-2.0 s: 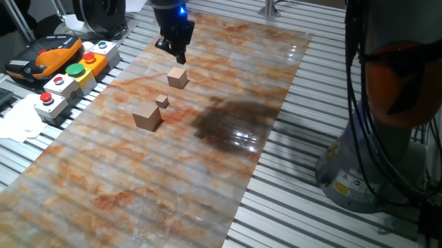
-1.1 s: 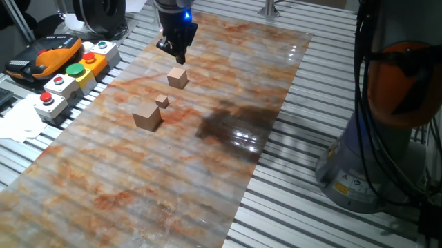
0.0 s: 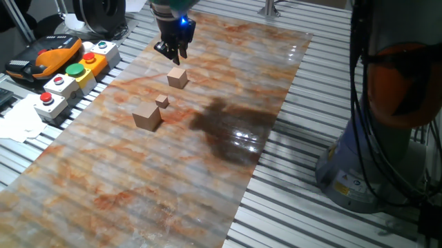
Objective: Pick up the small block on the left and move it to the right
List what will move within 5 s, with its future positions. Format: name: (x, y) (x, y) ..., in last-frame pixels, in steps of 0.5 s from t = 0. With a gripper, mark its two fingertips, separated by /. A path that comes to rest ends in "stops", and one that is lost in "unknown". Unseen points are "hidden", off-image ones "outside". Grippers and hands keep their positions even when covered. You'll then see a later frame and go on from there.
gripper: (176, 63)/(183, 56) (170, 65)/(184, 53) (167, 73)/(183, 62) (168, 74)/(183, 63) (168, 74)/(184, 63) (167, 72)/(183, 62) (163, 70)/(178, 60) (161, 75)/(174, 64) (167, 77)/(179, 66) (168, 79)/(178, 70) (170, 78)/(177, 70)

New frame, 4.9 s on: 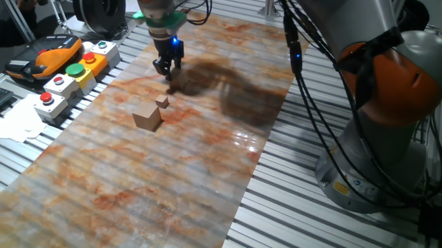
medium wooden cube: (178, 78) (174, 75) (168, 78) (162, 84) (160, 86) (160, 86) (153, 86) (143, 94) (133, 108) (124, 123) (124, 127)
gripper: (169, 79)/(177, 71) (164, 74)/(174, 67) (156, 72)/(168, 66) (150, 84)/(163, 77) (149, 85)/(163, 78) (149, 84)/(163, 78) (145, 83)/(160, 79) (130, 89)/(146, 85) (120, 101)/(138, 99) (112, 120)/(131, 118) (109, 127)/(126, 121)

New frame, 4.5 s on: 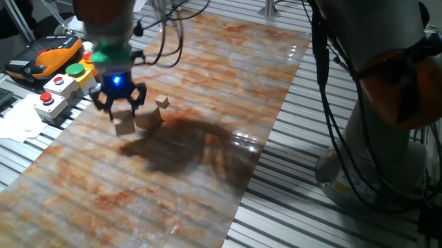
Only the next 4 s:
medium wooden cube: (124, 123) (124, 127) (125, 131) (126, 134) (127, 136) (129, 140) stops
gripper: (113, 117)/(132, 115) (107, 128)/(125, 122) (112, 127)/(130, 120) (115, 132)/(132, 126) (116, 133)/(132, 127) (117, 136)/(133, 130) (113, 136)/(136, 128) (120, 117)/(135, 113) (130, 100)/(133, 98)

